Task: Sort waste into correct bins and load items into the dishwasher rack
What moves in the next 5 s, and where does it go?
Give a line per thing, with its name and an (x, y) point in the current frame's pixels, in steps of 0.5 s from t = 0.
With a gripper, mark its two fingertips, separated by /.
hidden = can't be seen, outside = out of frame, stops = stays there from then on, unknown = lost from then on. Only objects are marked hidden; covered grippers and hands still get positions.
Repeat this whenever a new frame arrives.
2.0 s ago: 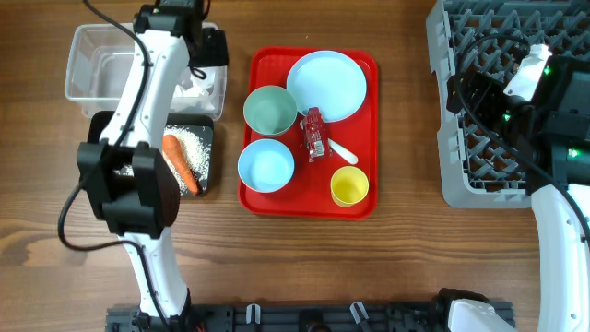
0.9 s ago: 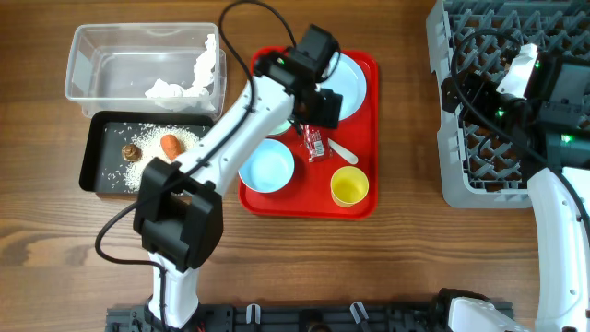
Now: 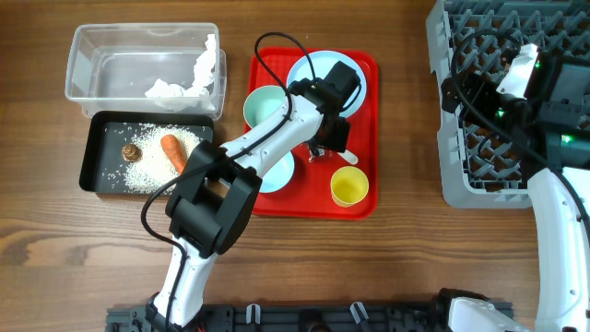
red wrapper: (315, 135) (315, 135) (311, 137) (296, 129) (223, 86) (177, 67) (174, 75) stops
robot's left gripper: (306, 136)/(336, 143) (305, 140)/(330, 146) (309, 141)/(316, 143) (314, 128)/(315, 128) (205, 45)/(205, 45) (149, 55)/(189, 38) (192, 63)/(238, 53) (270, 81)/(316, 84) (281, 95)/(325, 103) (280, 105)/(322, 117) (300, 122)/(336, 144)

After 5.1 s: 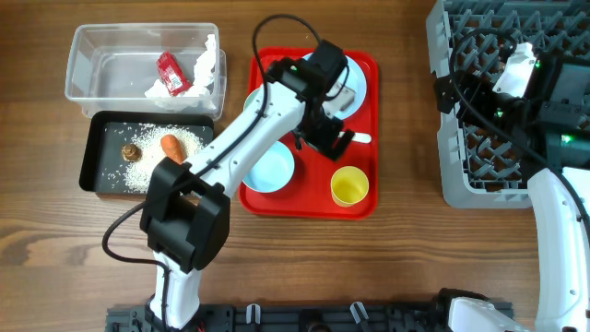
yellow cup: (349, 186) (349, 186) (349, 186) (352, 189) (355, 176) (352, 131) (352, 109) (339, 89) (335, 82) stops
robot's left gripper: (307, 133)/(342, 156) (324, 156)/(353, 181) (327, 170)/(347, 188) (339, 179)/(342, 182) (341, 178)/(341, 178) (331, 124)/(331, 124) (321, 93)/(321, 93) (305, 71)/(305, 71) (316, 75)/(316, 75) stops
robot's right gripper: (436, 83)/(476, 99) (436, 83)/(476, 99) (435, 86)/(475, 102) (435, 86)/(475, 103) (435, 86)/(475, 102) (422, 71)/(457, 78) (406, 76)/(434, 60) (377, 96)/(379, 64) (346, 98)/(346, 62) (338, 97)/(339, 66) (338, 96)/(336, 73)

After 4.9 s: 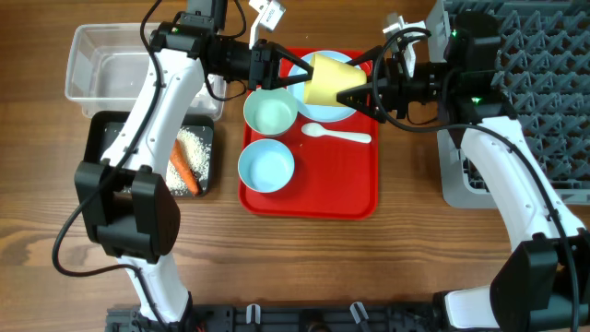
yellow cup: (334, 81) (335, 80) (351, 76) (371, 69) (384, 60) (406, 65) (449, 85) (512, 124) (519, 151) (521, 163) (517, 163)
robot's left gripper: (316, 73)/(316, 73) (316, 73)/(316, 73) (319, 74)/(319, 75) (310, 67)/(309, 71) (298, 71)/(302, 74) (296, 76)/(301, 79) (310, 90)/(318, 96) (300, 89)/(309, 95) (297, 98)/(305, 104) (295, 103)/(304, 109) (294, 102)/(304, 109)
robot's right gripper: (338, 97)/(336, 73) (338, 95)/(337, 72) (357, 91)/(353, 69) (376, 83)/(374, 62) (384, 68)/(390, 58) (395, 77)/(414, 79) (445, 81)/(474, 90) (518, 121)/(548, 143) (513, 142)/(542, 163) (515, 150)/(544, 171) (508, 152)/(536, 172)

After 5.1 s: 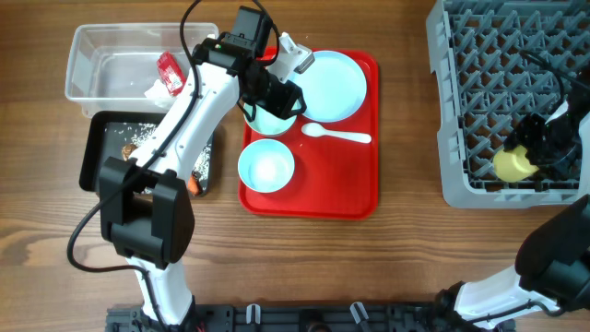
yellow cup: (516, 163) (508, 169) stops
light blue plate: (326, 86) (326, 86) (326, 86) (326, 86) (326, 86) (326, 86) (326, 86) (325, 86) (329, 87) (409, 37) (505, 19)
robot's left gripper: (294, 102)/(304, 109) (294, 101)/(305, 108) (293, 99)/(307, 107) (269, 96)/(289, 100) (278, 105)/(296, 108) (262, 106)/(279, 106) (262, 106)/(280, 107) (260, 106)/(282, 107) (250, 106)/(292, 107) (248, 100)/(290, 101) (197, 69)/(245, 68)
robot's right gripper: (508, 150)/(537, 171) (502, 143)/(544, 172) (498, 73)/(545, 98) (399, 62)/(445, 70) (394, 61)/(439, 68) (356, 58)/(396, 63) (353, 81)/(370, 85) (358, 94)/(361, 94) (369, 89)/(369, 89) (450, 24)/(451, 25) (576, 30)/(577, 30)

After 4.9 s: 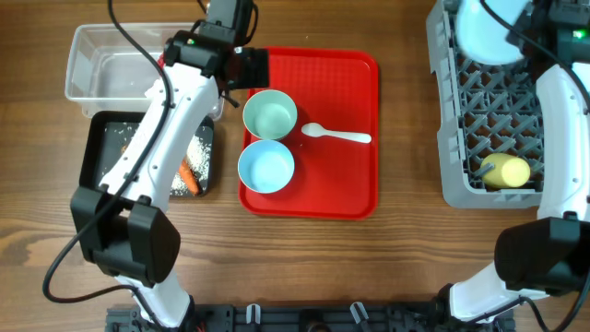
light blue plate: (493, 23) (551, 5) (542, 23) (549, 21) (548, 26) (551, 32) (568, 26) (584, 23) stops
robot's left gripper: (208, 72)/(256, 71) (182, 67)/(231, 65) stops
robot's right gripper: (559, 30)/(559, 31) outside outside outside outside (577, 30)/outside (570, 34)/outside (576, 26)/outside outside outside outside

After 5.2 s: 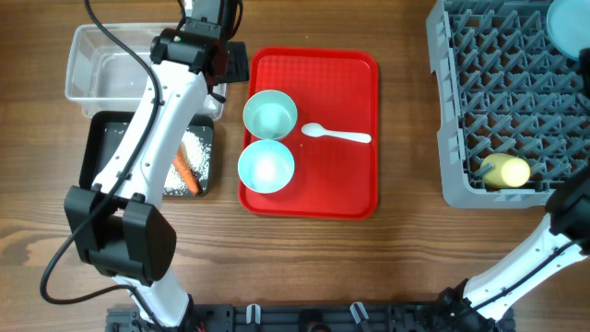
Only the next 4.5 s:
light blue plate: (586, 27) (577, 30) (567, 33) (572, 27) (587, 14) (584, 21) (578, 36) (569, 45) (565, 51) (564, 57)
robot's right gripper: (587, 48)/outside (585, 53)/(588, 70) (585, 64)/(586, 64) outside outside outside outside outside (585, 17)/outside outside

